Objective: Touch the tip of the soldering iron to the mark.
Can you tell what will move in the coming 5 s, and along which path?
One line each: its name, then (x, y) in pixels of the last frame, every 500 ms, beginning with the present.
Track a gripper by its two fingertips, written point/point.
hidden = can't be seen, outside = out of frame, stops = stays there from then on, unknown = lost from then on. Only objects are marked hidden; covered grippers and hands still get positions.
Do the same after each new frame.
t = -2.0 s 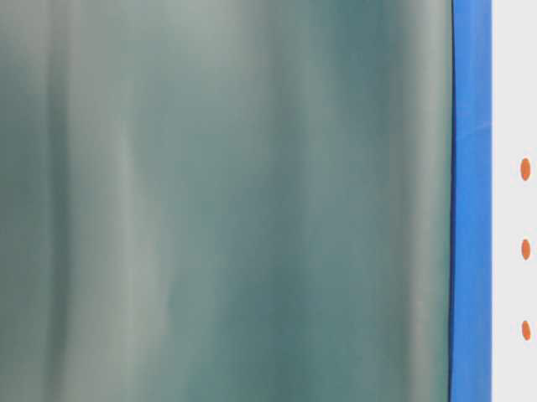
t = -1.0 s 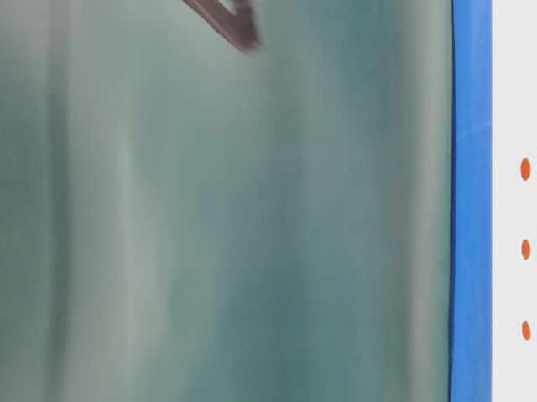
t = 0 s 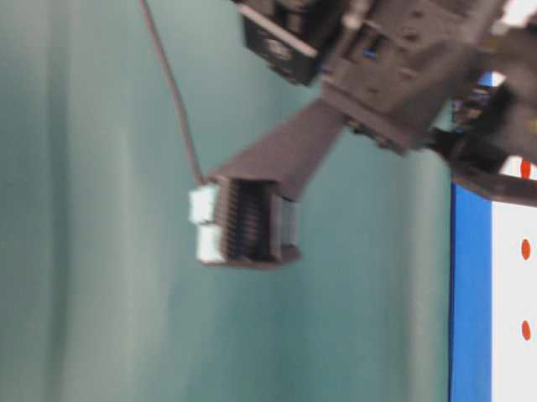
red-handled soldering iron: hidden hidden hidden hidden (422, 224) (399, 215) (369, 202) (355, 183) (365, 141) (366, 140) (380, 147)
black robot gripper: outside outside outside outside (461, 184)/(445, 186) (431, 182)/(418, 183) (392, 178)/(383, 179) (371, 164)/(365, 165) (378, 119)/(371, 122) (378, 118)/(372, 120) (393, 125)/(386, 127)

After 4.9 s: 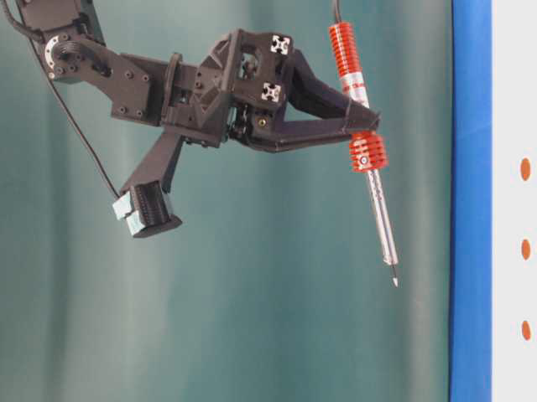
red-handled soldering iron: (366, 142) (439, 168) (473, 183) (483, 189) (486, 190) (486, 189) (486, 190) (419, 189) (334, 187) (320, 155) (323, 114)
black robot gripper: (378, 120)/(372, 122) (453, 145)/(447, 148) (487, 162)/(479, 164) (498, 168)/(490, 170) (501, 169)/(493, 171) (501, 168)/(493, 170) (501, 168)/(493, 171) (433, 168)/(426, 170) (348, 167)/(341, 169) (333, 134)/(327, 136) (336, 92)/(330, 95)

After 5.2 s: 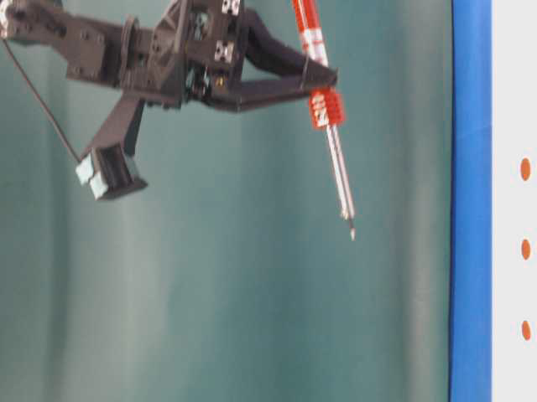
red-handled soldering iron: (324, 99) (330, 75) (364, 82) (431, 98) (482, 106) (484, 107) (485, 107) (485, 107) (485, 107) (424, 111) (305, 120)
black robot gripper: (336, 76)/(331, 80) (341, 51)/(335, 55) (376, 59)/(369, 63) (443, 75)/(436, 78) (497, 84)/(489, 87) (498, 84)/(491, 88) (499, 85)/(492, 88) (499, 85)/(492, 88) (499, 85)/(492, 88) (437, 89)/(430, 92) (319, 99)/(313, 101)

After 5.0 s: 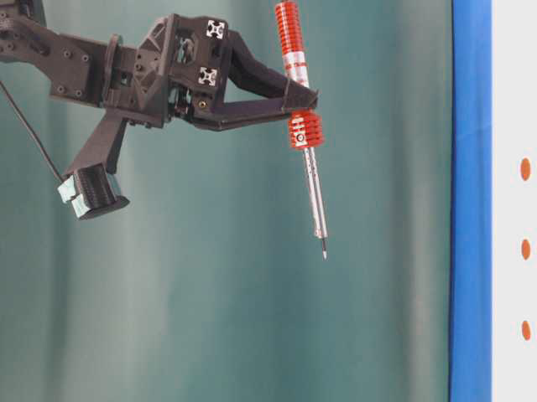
red-handled soldering iron: (303, 120) (309, 97) (322, 49) (350, 30) (415, 29) (460, 29) (477, 31) (478, 32) (479, 33) (476, 33) (436, 33)
black robot gripper: (316, 99)/(310, 101) (322, 76)/(316, 79) (334, 26)/(328, 31) (362, 7)/(356, 12) (426, 5)/(419, 10) (472, 5)/(465, 10) (490, 7)/(483, 12) (493, 8)/(485, 13) (493, 9)/(486, 14) (489, 9)/(482, 14) (448, 9)/(441, 14)

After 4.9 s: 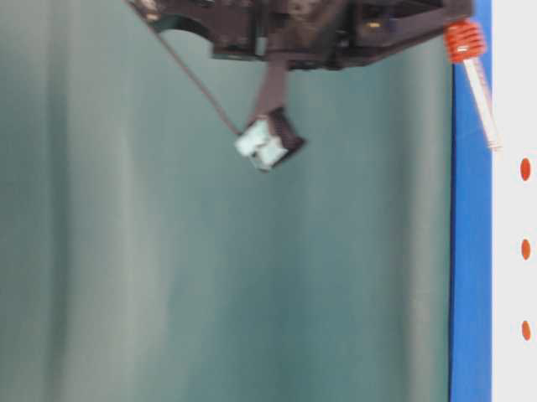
red-handled soldering iron: (461, 32) (332, 36) (333, 34) (352, 7) (402, 2) (435, 100) (464, 204) (479, 306) hidden hidden hidden
black robot gripper: (472, 8)/(465, 13) (345, 14)/(338, 18) (345, 12)/(338, 17) outside outside outside (500, 168)/(483, 171) (519, 274)/(501, 271) outside outside outside

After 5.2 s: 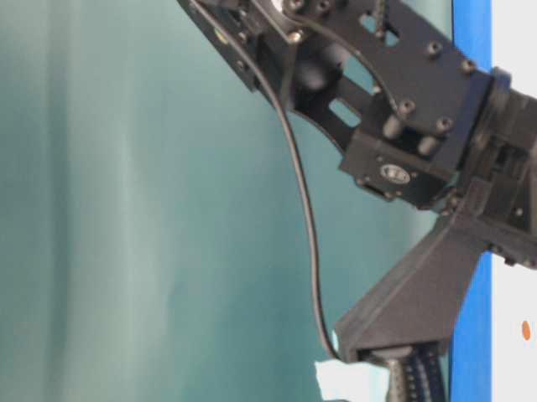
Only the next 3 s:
black robot gripper: outside outside outside (513, 175)/(452, 192) (425, 205)/(408, 208) (350, 175)/(344, 176) (253, 65)/(248, 69)

